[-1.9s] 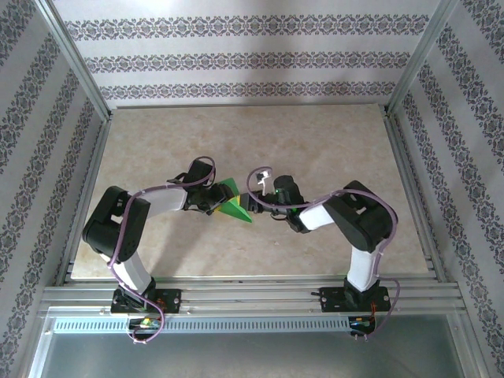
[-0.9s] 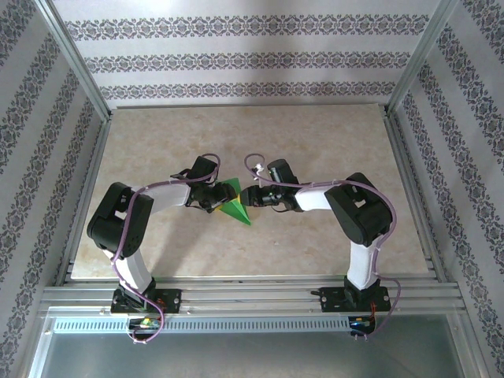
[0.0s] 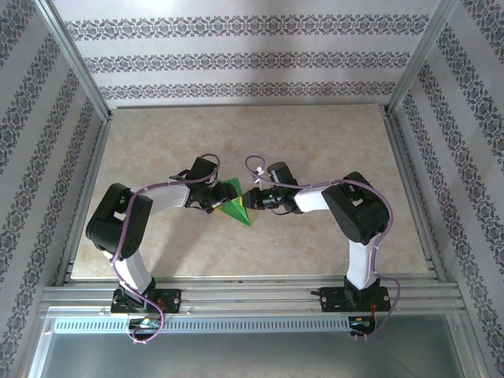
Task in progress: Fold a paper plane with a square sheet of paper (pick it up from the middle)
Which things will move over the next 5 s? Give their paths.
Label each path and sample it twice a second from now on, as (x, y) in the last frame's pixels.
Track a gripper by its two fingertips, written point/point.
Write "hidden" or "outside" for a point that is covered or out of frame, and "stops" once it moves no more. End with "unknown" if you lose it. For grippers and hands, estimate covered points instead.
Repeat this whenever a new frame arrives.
robot's left gripper: (222, 207)/(235, 199) (222, 207)/(236, 199) (222, 206)/(235, 199) (222, 206)/(235, 199) (223, 204)/(236, 197) (234, 192)/(241, 186) (236, 194)/(238, 192) (234, 195)/(236, 193) (233, 198)/(235, 197) stops

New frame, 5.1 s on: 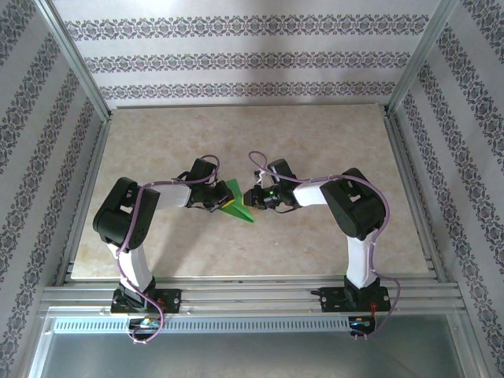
robot's right gripper: (243, 203)/(245, 204) (243, 200)/(248, 202) (244, 204)/(247, 205) (241, 208)/(243, 209) (242, 210)/(244, 211) (242, 207)/(244, 208) (242, 208)/(244, 208) (242, 209)/(245, 210) (243, 210)/(245, 211) (240, 208)/(242, 209) (240, 214)/(243, 214)

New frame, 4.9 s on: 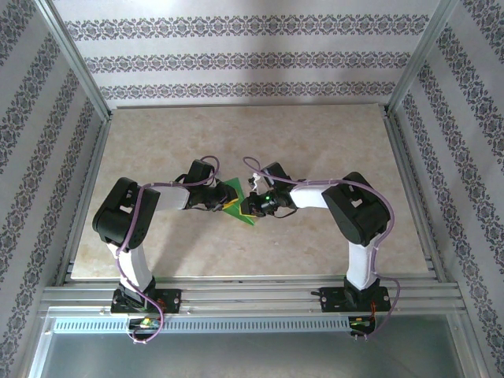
robot's right gripper: (240, 213)/(243, 214) (241, 214)/(243, 215) (243, 218)/(245, 219) (245, 223)/(247, 224) (253, 233)/(256, 233) (247, 205)/(249, 205) (241, 214)/(241, 214) (245, 220)/(245, 220) (253, 227)/(253, 227) (244, 219)/(245, 219) (244, 220)/(245, 220)

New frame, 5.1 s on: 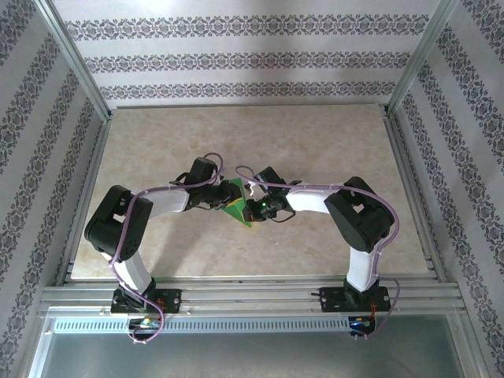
robot's left gripper: (238, 199)/(242, 197) (239, 207)/(241, 205) (233, 199)/(236, 198) (226, 193)/(228, 191) (219, 185)/(222, 183) (219, 178)/(222, 176) (232, 195)/(235, 194) (227, 187)/(230, 186) (223, 182)/(225, 181) (206, 169)/(209, 167) (195, 169)/(204, 164)
robot's right gripper: (245, 220)/(245, 220) (245, 220)/(245, 220) (245, 220)/(245, 220) (245, 219)/(245, 219) (245, 218)/(245, 218) (245, 219)/(245, 219) (245, 219)/(246, 219) (245, 219)/(246, 219) (245, 219)/(245, 219) (244, 218)/(245, 218) (235, 196)/(240, 196)

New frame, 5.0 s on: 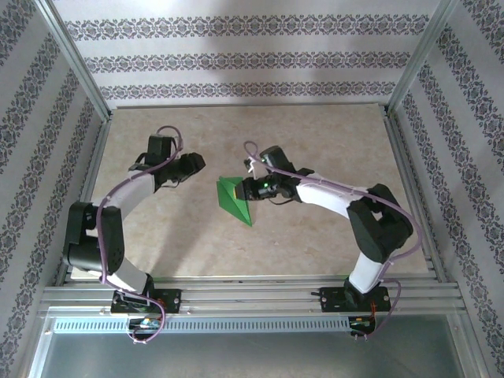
green folded paper: (234, 199) (234, 199) (234, 199) (232, 193) (229, 182) (228, 177) (228, 171) (219, 170) (199, 175) (188, 185) (202, 187)
robot's left gripper: (195, 170)/(204, 164) (206, 196)/(216, 185) (207, 195)/(222, 181) (210, 194)/(224, 180) (224, 180)/(231, 170) (229, 168)/(231, 164) (230, 168)/(231, 166) (229, 173)/(229, 172) (205, 178)/(206, 178) (196, 186)/(198, 186) (208, 191)/(210, 192)
robot's right gripper: (235, 195)/(239, 195) (241, 191)/(249, 191) (239, 193)/(244, 193) (238, 192)/(238, 192) (232, 165)/(232, 165) (231, 160)/(231, 160) (233, 161)/(234, 161) (236, 164)/(238, 167) (264, 161)/(274, 166) (275, 170)/(288, 175) (283, 166)/(296, 169)

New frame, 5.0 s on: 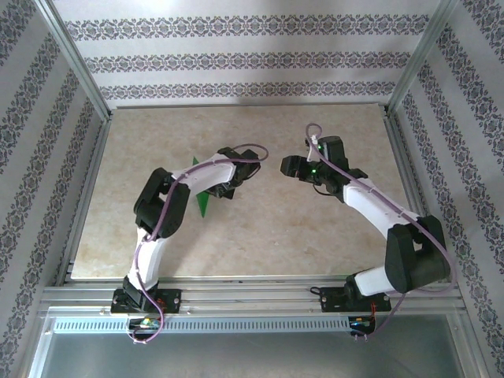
green folded paper: (202, 187) (215, 190) (226, 194) (229, 193) (228, 193) (224, 191) (221, 184) (221, 185) (221, 185) (229, 184) (243, 183)
robot's left gripper: (208, 191)/(210, 192) (216, 196)/(220, 198) (227, 201)/(236, 205) (231, 204)/(248, 204) (203, 207)/(212, 207) (204, 206)/(209, 206) (205, 205)/(209, 204) (204, 205)/(208, 205) (204, 205)/(207, 205) (204, 205)/(207, 205) (200, 199)/(213, 198)
robot's right gripper: (282, 166)/(296, 169) (295, 165)/(308, 170) (296, 166)/(309, 172) (292, 168)/(306, 175) (266, 177)/(279, 181) (246, 191)/(258, 196) (236, 191)/(247, 198) (233, 185)/(241, 192) (228, 188)/(235, 193) (226, 189)/(229, 192) (237, 190)/(237, 190)

